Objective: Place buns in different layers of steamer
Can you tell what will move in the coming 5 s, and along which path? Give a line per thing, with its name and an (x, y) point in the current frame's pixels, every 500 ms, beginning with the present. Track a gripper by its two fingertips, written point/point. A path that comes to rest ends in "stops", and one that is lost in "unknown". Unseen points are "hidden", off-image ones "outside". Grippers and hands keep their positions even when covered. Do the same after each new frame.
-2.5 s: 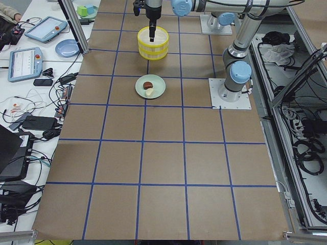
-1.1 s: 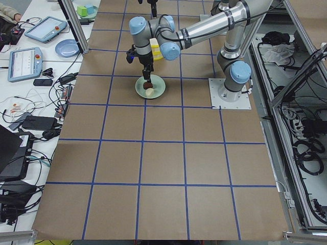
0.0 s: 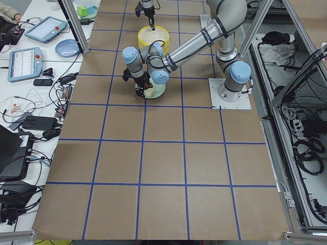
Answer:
white bun: (149, 92) (149, 92) (149, 93) (148, 88) (147, 77) (146, 66) (146, 56) (150, 48) (153, 44) (152, 46) hidden
yellow steamer tier: (153, 39) (151, 32) (150, 24) (149, 18) (150, 11) (150, 5) (151, 1) (151, 2) (151, 2) (151, 2) (152, 15)
robot's left gripper: (144, 97)/(149, 86) (148, 97)/(153, 87) (151, 97)/(154, 90) (152, 93)/(152, 92) (149, 91)/(149, 90) (147, 77)/(147, 76) (151, 53)/(151, 52) (152, 43)/(152, 43) (155, 43)/(154, 41) (153, 45)/(153, 36) (141, 56)/(143, 47)
robot's right gripper: (154, 32)/(154, 30) (153, 29)/(153, 29) (153, 20)/(153, 20) (151, 7)/(151, 6) outside outside outside outside outside outside (152, 7)/(152, 7)

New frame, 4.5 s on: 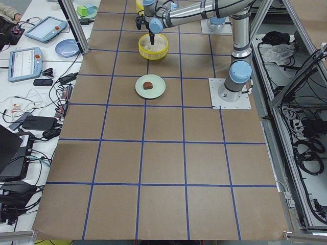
brown bun: (148, 85) (148, 85) (148, 85) (148, 85) (148, 85) (147, 86) (146, 82) (146, 67) (146, 52) (149, 43) (153, 36)
yellow steamer tier: (151, 2) (153, 15) (154, 29) (154, 34) (153, 36) (153, 37) stops
robot's left gripper: (153, 45)/(152, 36) (141, 58)/(143, 48) (141, 77)/(145, 67) (146, 87)/(148, 76) (150, 90)/(150, 79) (151, 91)/(151, 83) (147, 89)/(148, 87) (142, 78)/(143, 77) (147, 56)/(147, 55) (153, 41)/(153, 40) (156, 39)/(156, 38)
robot's right gripper: outside (152, 8)/(152, 8) (155, 23)/(155, 23) (156, 28)/(156, 27) (154, 29)/(154, 28) (154, 30)/(154, 29) (155, 30)/(155, 30) (155, 32)/(155, 29) (153, 23)/(153, 16) (156, 7)/outside (155, 1)/outside

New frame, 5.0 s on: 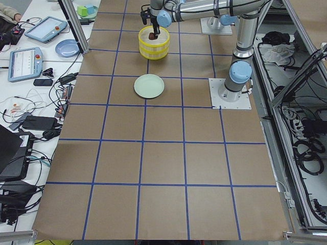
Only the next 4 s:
brown bun: (153, 36) (155, 39) (156, 42) stops
robot's left gripper: (156, 39)/(156, 38) (159, 41)/(158, 38) (159, 41)/(157, 33) (154, 45)/(153, 35) (147, 49)/(148, 39) (146, 41)/(147, 31) (146, 40)/(147, 30) stops

